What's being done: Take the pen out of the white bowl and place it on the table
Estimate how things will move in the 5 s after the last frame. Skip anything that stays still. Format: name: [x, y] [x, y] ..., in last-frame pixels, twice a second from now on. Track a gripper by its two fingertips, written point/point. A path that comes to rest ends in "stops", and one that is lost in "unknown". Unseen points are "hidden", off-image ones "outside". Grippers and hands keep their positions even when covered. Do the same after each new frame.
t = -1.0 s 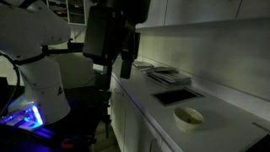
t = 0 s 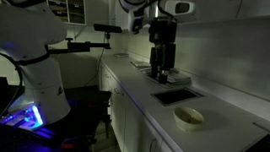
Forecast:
red pen: [189, 120] [189, 120] [189, 120] [189, 120] [189, 120] [189, 121] [192, 124] [196, 127] [199, 131] [200, 138] [201, 144]
gripper: [163, 83]/[154, 78] [182, 88]/[166, 84] [195, 107]/[174, 102] [197, 117]/[180, 112] [194, 122]/[180, 117] [190, 122]/[187, 121] [198, 119]/[194, 118] [203, 126]/[199, 124] [200, 133]/[198, 130] [203, 140]/[201, 137] [205, 144]/[199, 135]

